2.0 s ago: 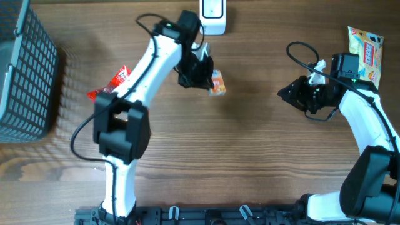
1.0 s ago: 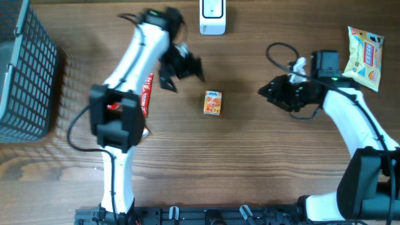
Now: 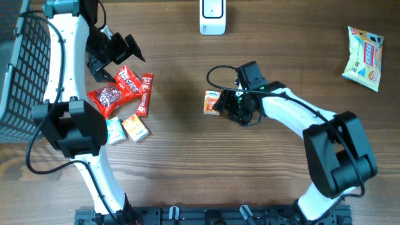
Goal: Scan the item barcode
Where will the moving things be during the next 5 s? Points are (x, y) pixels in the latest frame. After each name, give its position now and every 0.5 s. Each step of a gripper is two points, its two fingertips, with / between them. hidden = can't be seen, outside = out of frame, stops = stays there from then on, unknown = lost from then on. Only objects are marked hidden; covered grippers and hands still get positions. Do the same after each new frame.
small orange packet: (212, 103) (212, 103) (210, 103) hidden hidden hidden (260, 116) stops
robot's right gripper: (214, 108)/(229, 116) (212, 106)/(225, 113) (213, 109)/(213, 109) (231, 110)/(232, 110) (252, 105)/(254, 105) (253, 114)/(254, 114) (261, 120)/(264, 119) (255, 124)/(271, 119) (248, 102)/(280, 99) (256, 119)/(286, 120) (254, 123)/(277, 125)

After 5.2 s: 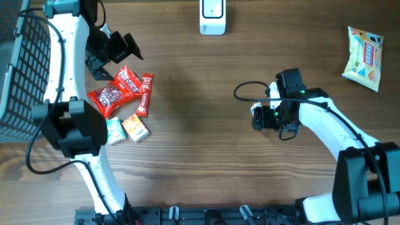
small orange packet: (259, 115) (259, 114) (250, 113) (234, 99) (218, 81) hidden hidden hidden (229, 100) (232, 99) (234, 99)
robot's right gripper: (254, 125)/(276, 126) (258, 123)/(271, 124) (257, 123)/(258, 123) (238, 102)/(239, 102) (218, 94)/(221, 93) (211, 100)/(213, 99) (209, 86)/(212, 85) (216, 104)/(222, 105) (239, 103)/(256, 104) (223, 105)/(240, 98) (229, 102)/(244, 96)

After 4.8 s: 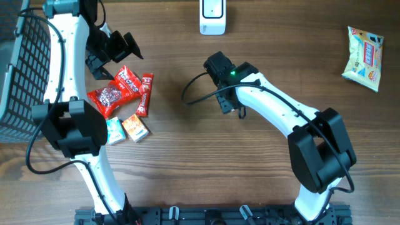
robot's right gripper: (230, 103)/(245, 97) (228, 101)/(244, 94) (236, 93)/(254, 93) (233, 102)/(249, 104) (231, 100)/(248, 102) (231, 104)/(246, 105) (242, 95)/(271, 94) (221, 111)/(239, 99) (229, 109)/(244, 99) (230, 108)/(239, 102) (233, 104)/(234, 104)

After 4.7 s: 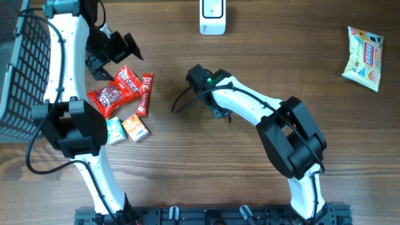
small orange packet: hidden hidden (211, 49) (205, 15) (209, 8) (218, 8) (284, 12) hidden hidden (384, 91) (384, 97)
robot's right gripper: (232, 106)/(236, 103) (228, 101)/(229, 101) (212, 63)/(213, 63) (205, 5)/(206, 5) (207, 8)/(207, 8) (215, 7)/(215, 8) (285, 7)/(285, 7) (373, 47)/(373, 48) (387, 65)/(388, 66) (387, 80)/(391, 86) (372, 65)/(392, 89)

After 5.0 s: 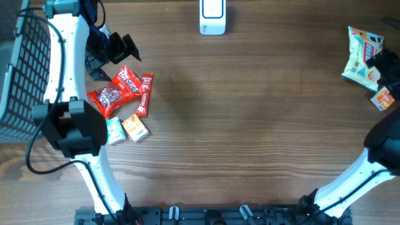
red candy bag: (116, 91) (116, 91) (116, 91) (116, 91) (116, 91) (117, 91) (120, 90) (124, 88) stops
robot's left gripper: (113, 79)/(139, 61) (113, 81)/(139, 63) (107, 84)/(135, 67) (102, 108)/(131, 93) (88, 83)/(119, 73) (91, 91)/(122, 94) (99, 97)/(127, 102) (110, 75)/(138, 73) (64, 86)/(89, 69) (60, 99)/(82, 77) (62, 103)/(84, 80)
robot's right gripper: (372, 65)/(392, 89) (334, 27)/(360, 47) (282, 49)/(309, 61) (281, 46)/(308, 58) (281, 47)/(309, 57) (281, 45)/(309, 53) (280, 44)/(308, 52) (223, 53)/(250, 56) (158, 90)/(186, 88) (140, 82)/(164, 91) (133, 92)/(154, 103)

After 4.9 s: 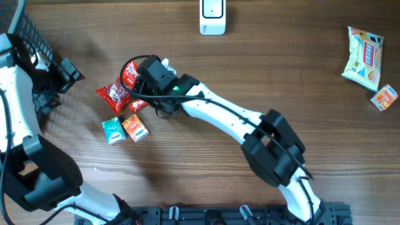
small orange packet: (135, 128) (135, 128) (135, 128) (135, 128) (135, 128) hidden hidden (132, 129) (154, 116) (196, 99) (199, 101)
robot's left gripper: (61, 102)/(83, 79) (63, 106)/(85, 83) (64, 106)/(85, 83) (64, 107)/(85, 83) (64, 107)/(85, 83) (65, 107)/(85, 83) (61, 114)/(79, 87) stops
robot's right gripper: (133, 92)/(156, 103) (133, 92)/(151, 103) (138, 98)/(153, 107) (150, 99)/(155, 102) (164, 93)/(167, 94) (138, 117)/(162, 106) (121, 140)/(138, 121) (133, 136)/(141, 127) (166, 114)/(166, 114) (205, 102)/(216, 97) (189, 112)/(210, 94)

